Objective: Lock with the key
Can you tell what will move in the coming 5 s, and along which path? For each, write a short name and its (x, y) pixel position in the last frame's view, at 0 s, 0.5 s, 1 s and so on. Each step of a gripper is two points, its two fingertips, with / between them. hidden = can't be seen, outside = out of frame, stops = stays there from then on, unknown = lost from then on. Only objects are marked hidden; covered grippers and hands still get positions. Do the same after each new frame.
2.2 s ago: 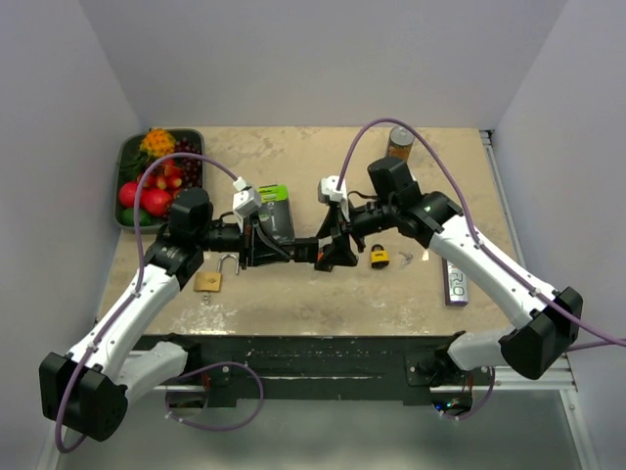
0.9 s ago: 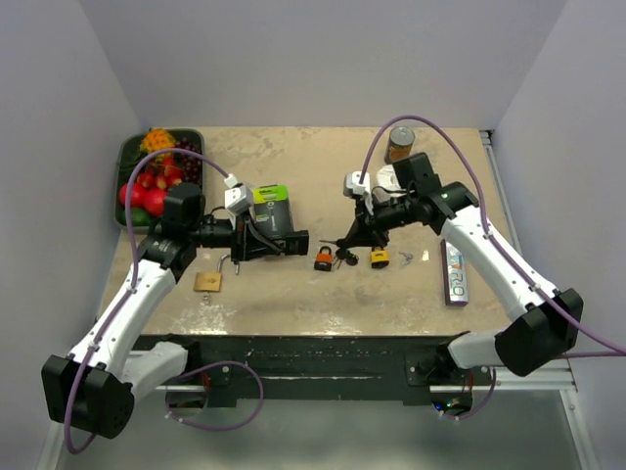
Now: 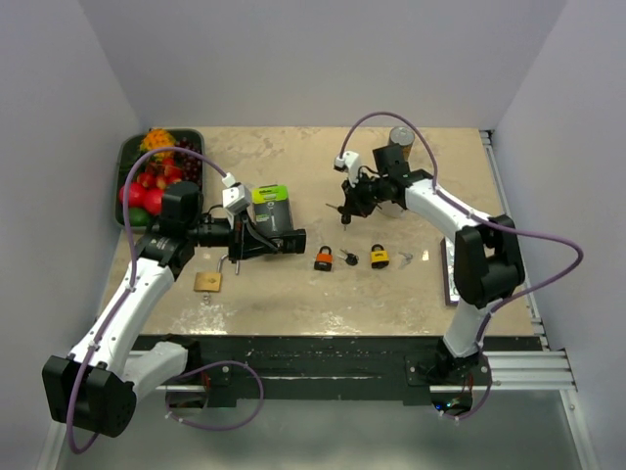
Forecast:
black padlock: (289, 241) (288, 242) (288, 245) (289, 247) hidden hidden hidden (332, 231) (327, 231) (321, 232) (322, 230)
black-headed keys: (342, 213) (352, 215) hidden hidden hidden (359, 205) (359, 205) hidden hidden hidden hidden
robot's left gripper: (277, 246)/(278, 247) (277, 246)/(277, 248) (277, 249)/(277, 250) (280, 255)/(280, 255) (281, 250)/(282, 250) (282, 251)/(283, 251) (278, 243)/(286, 249) (217, 169)/(241, 176) (212, 178)/(236, 183) (213, 185)/(237, 190) (214, 190)/(237, 194)
robot's right gripper: (344, 211)/(344, 211) (353, 210)/(354, 209) (343, 210)/(356, 192) (312, 230)/(318, 190) (297, 264)/(295, 225) (292, 258)/(290, 227) (299, 252)/(301, 229) (325, 197)/(326, 197) (323, 208)/(345, 201) (318, 229)/(346, 229) (308, 234)/(337, 235)

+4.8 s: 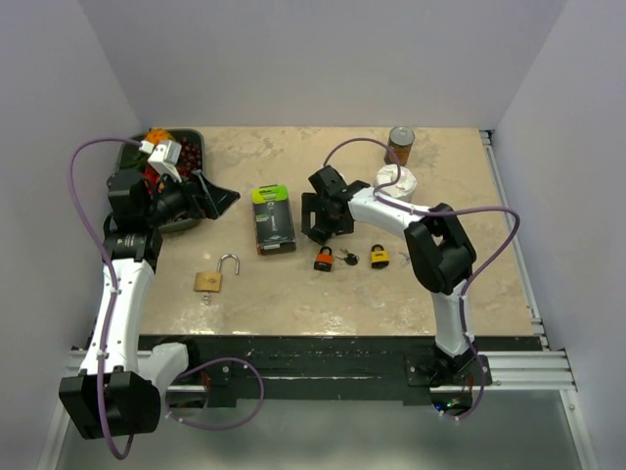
black padlock: (321, 232) (323, 226) (331, 216) (333, 212) stops
robot's left gripper: (213, 189)/(237, 193) (214, 191)/(237, 195) (213, 191)/(237, 195) (210, 197)/(236, 204) (190, 232)/(217, 245) (191, 279)/(217, 292) (194, 278)/(219, 294) (204, 264)/(219, 289) (210, 266)/(210, 297) (214, 272)/(213, 288) (210, 258)/(216, 275)
robot's right gripper: (307, 232)/(337, 233) (312, 230)/(334, 231) (323, 222)/(343, 214) (320, 214)/(346, 201) (327, 164)/(358, 145) (327, 189)/(355, 171) (326, 190)/(354, 172) (325, 192)/(353, 174) (325, 194)/(352, 175) (323, 197)/(348, 177) (318, 205)/(342, 187)

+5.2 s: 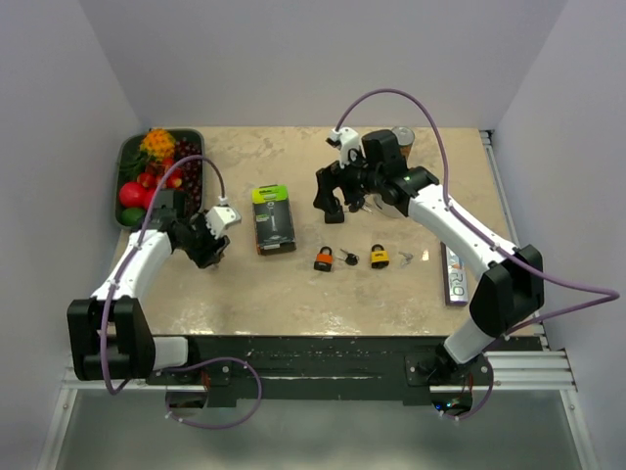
large brass padlock: hidden (211, 226) (212, 212) (215, 206) (217, 200) (227, 193) (260, 170) (270, 182) (271, 189) stops
small silver key: hidden (224, 227) (226, 206) hidden hidden hidden (285, 162) (298, 174) (299, 180) stops
robot's left gripper: (209, 245)/(219, 259) (204, 215)/(221, 218) (204, 206)/(220, 200) (210, 210)/(224, 200) (215, 205)/(227, 194) (203, 204)/(225, 188) (211, 196)/(234, 206) (226, 184)/(246, 213) (245, 182)/(260, 203) (254, 190)/(264, 202) (264, 201)/(265, 203)
robot's right gripper: (315, 204)/(339, 186) (289, 203)/(313, 190) (227, 223)/(249, 210) (214, 216)/(233, 207) (217, 212)/(219, 211) (231, 207)/(235, 206) (259, 184)/(262, 183) (274, 195)/(274, 194) (273, 203)/(274, 202) stops

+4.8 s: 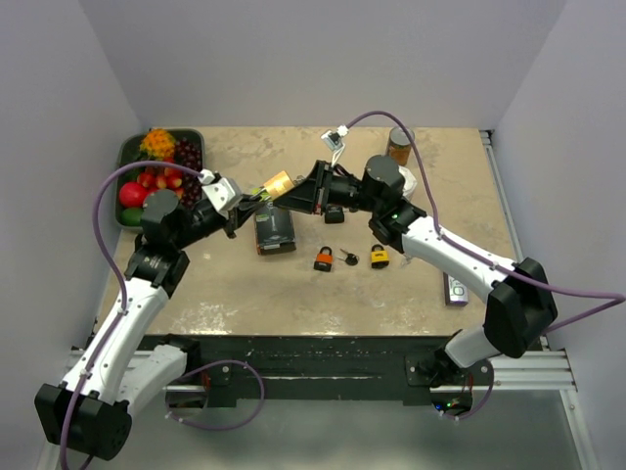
large brass padlock: (272, 189) (275, 194) (285, 217) (294, 235) (301, 249) (303, 249) (302, 248) (307, 239) (305, 233) stops
small silver key: (299, 179) (302, 185) (309, 208) (318, 229) (326, 245) (329, 247) hidden hidden hidden hidden hidden
robot's left gripper: (262, 199)/(263, 200) (264, 207)/(265, 208) (272, 229)/(273, 231) (280, 247)/(280, 248) (286, 255)/(286, 257) (289, 255)/(289, 257) (290, 251)/(290, 257) (272, 226)/(276, 251) (275, 233)/(278, 251) (284, 236)/(285, 243) (289, 240)/(290, 242)
robot's right gripper: (274, 202)/(275, 202) (281, 201)/(294, 194) (318, 232)/(327, 196) (321, 260)/(316, 221) (315, 262)/(310, 240) (310, 267)/(306, 249) (310, 261)/(308, 254) (312, 255)/(311, 248) (305, 249)/(305, 243) stops

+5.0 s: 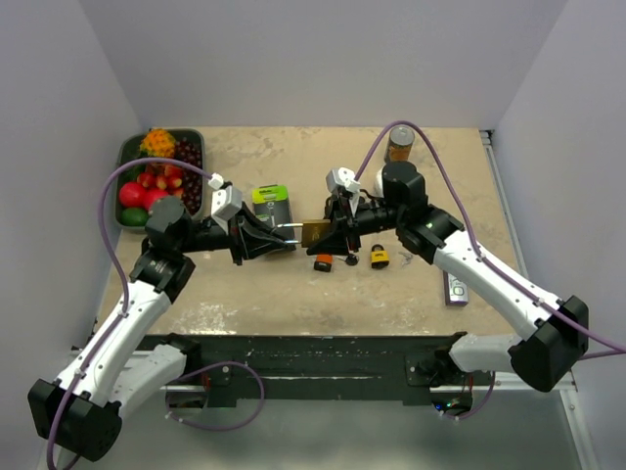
large brass padlock: (307, 233) (306, 235) (305, 243) (303, 251) (299, 252) (301, 257) (303, 254) (304, 252) (302, 242) (300, 243) (313, 269)
small silver key: hidden hidden hidden hidden hidden (324, 265) (326, 265) hidden (332, 273) (352, 282) (376, 294)
robot's left gripper: (289, 240)/(290, 242) (297, 245)/(297, 247) (303, 255)/(302, 257) (302, 262)/(302, 264) (292, 259)/(292, 261) (290, 262)/(290, 264) (292, 256)/(292, 258) (293, 254)/(293, 256) (290, 245)/(290, 247) (290, 243)/(290, 245) (305, 268)/(305, 271)
robot's right gripper: (305, 252)/(304, 245) (302, 254)/(301, 247) (300, 266)/(299, 259) (297, 275)/(295, 268) (304, 281)/(300, 256) (327, 262)/(327, 240) (326, 274)/(326, 258) (321, 261)/(321, 260) (330, 271)/(330, 271) (355, 282)/(355, 282) (376, 292)/(377, 292)

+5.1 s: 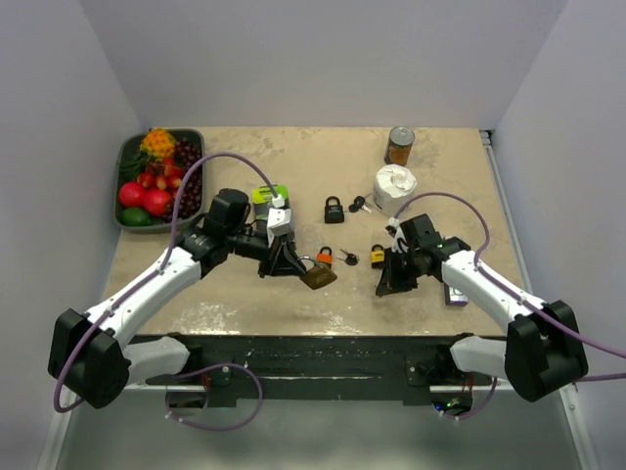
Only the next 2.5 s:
large brass padlock: (315, 273) (330, 291) (337, 307) (342, 306) stops
small silver key: (379, 296) (385, 303) stops
robot's left gripper: (306, 270)/(306, 272) (322, 289)/(322, 291) (332, 303)/(332, 304) (339, 301)/(338, 303) (342, 281)/(341, 292) (325, 233)/(326, 259)
robot's right gripper: (378, 293)/(378, 293) (387, 298)/(391, 299) (378, 289)/(400, 292) (377, 276)/(405, 281) (375, 273)/(406, 278) (372, 232)/(403, 232)

